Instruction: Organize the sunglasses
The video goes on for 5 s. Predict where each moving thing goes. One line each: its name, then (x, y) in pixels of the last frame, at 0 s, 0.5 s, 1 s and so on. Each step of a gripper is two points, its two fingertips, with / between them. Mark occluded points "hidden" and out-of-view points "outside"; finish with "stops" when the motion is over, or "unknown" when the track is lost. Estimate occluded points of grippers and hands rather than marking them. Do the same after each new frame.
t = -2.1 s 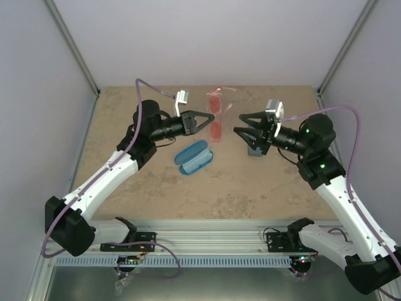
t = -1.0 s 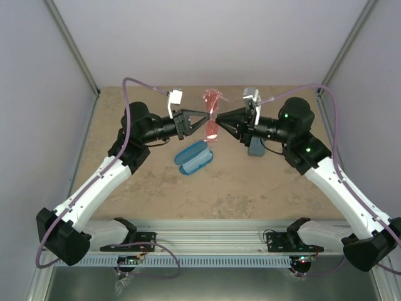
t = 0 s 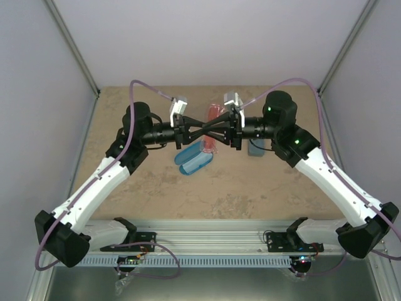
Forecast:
pink sunglasses: (212, 128) (203, 131) (199, 142) hidden hidden hidden hidden (197, 161) stops
robot's left gripper: (210, 128)/(210, 128) (202, 128)/(202, 128) (199, 141)/(199, 141) (195, 149)/(195, 149) (193, 153)/(193, 153) (192, 155)/(193, 156) (193, 154)/(198, 162) (193, 139)/(205, 149) (182, 138)/(198, 143) (186, 157)/(201, 160) (186, 162)/(201, 164)
robot's right gripper: (203, 130)/(203, 127) (215, 121)/(219, 117) (232, 134)/(236, 134) (240, 140)/(244, 140) (244, 141)/(248, 141) (246, 141)/(249, 141) (247, 141)/(250, 141) (240, 145)/(244, 145) (220, 152)/(227, 151) (213, 153)/(221, 153) (206, 142)/(212, 142)

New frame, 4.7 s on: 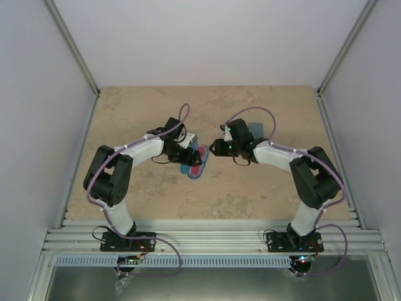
pink sunglasses: (197, 161) (198, 161) (198, 163) (197, 171) (197, 171) (197, 171) (199, 174) (200, 177) stops
blue glasses case: (194, 160) (195, 160) (195, 162) (194, 170) (194, 170) (194, 169) (195, 171) (196, 173) stops
robot's left gripper: (187, 161)/(201, 163) (185, 159)/(200, 161) (186, 158)/(198, 160) (187, 158)/(197, 159) (185, 161)/(195, 162) (183, 171)/(190, 171) (184, 172)/(188, 172) (185, 171)/(190, 171) (186, 171)/(192, 171) stops
robot's right gripper: (210, 149)/(216, 149) (203, 141)/(210, 141) (202, 145)/(209, 144) (202, 152)/(208, 152) (201, 146)/(208, 146) (201, 149)/(207, 149) (202, 151)/(208, 151) (204, 162)/(210, 161) (208, 159)/(215, 159) (211, 163)/(214, 163) (209, 167)/(211, 167)

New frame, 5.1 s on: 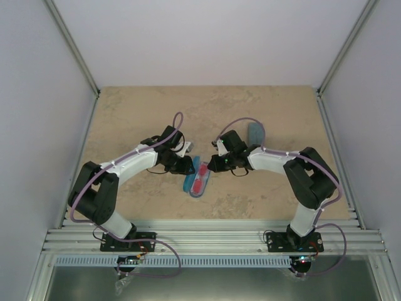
blue glasses case: (197, 177) (197, 177) (197, 177) (200, 178) (202, 179) (205, 181) (206, 181) (207, 182) (206, 182) stops
robot's left gripper: (189, 172)/(195, 172) (189, 171)/(195, 172) (189, 171)/(196, 172) (192, 171)/(200, 172) (195, 175)/(199, 175) (198, 176)/(201, 175) (203, 181)/(206, 180) (204, 178)/(209, 177) (203, 176)/(208, 176) (203, 176)/(208, 175) (197, 173)/(206, 173)
robot's right gripper: (208, 167)/(210, 167) (207, 166)/(210, 166) (204, 159)/(209, 158) (217, 170)/(223, 169) (217, 179)/(221, 179) (215, 181)/(218, 181) (213, 180)/(216, 180) (212, 178)/(217, 178) (210, 175)/(217, 174) (208, 182)/(213, 181) (207, 182)/(212, 181)

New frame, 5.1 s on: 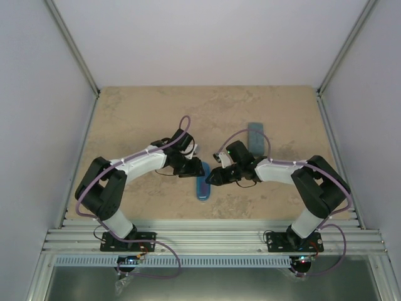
pink sunglasses: (204, 181) (202, 180) (202, 180) (202, 179) hidden hidden hidden hidden (230, 145) stops
blue glasses case: (203, 181) (202, 180) (202, 180) (202, 179) (201, 179) (202, 179) (216, 163) (228, 147) stops
robot's left gripper: (195, 175)/(204, 175) (196, 181)/(202, 180) (196, 181)/(202, 180) (184, 159)/(198, 158) (147, 147)/(169, 141) (141, 152)/(164, 144) (145, 150)/(169, 144) (149, 146)/(172, 142) (143, 139)/(166, 135) (121, 137)/(145, 132) (105, 139)/(130, 135)
robot's right gripper: (206, 181)/(212, 181) (205, 181)/(210, 181) (206, 180)/(210, 180) (204, 170)/(216, 169) (190, 180)/(209, 177) (195, 182)/(211, 180) (207, 167)/(220, 167) (223, 147)/(237, 148) (222, 136)/(243, 137) (271, 134)/(296, 139) (298, 136)/(325, 142)

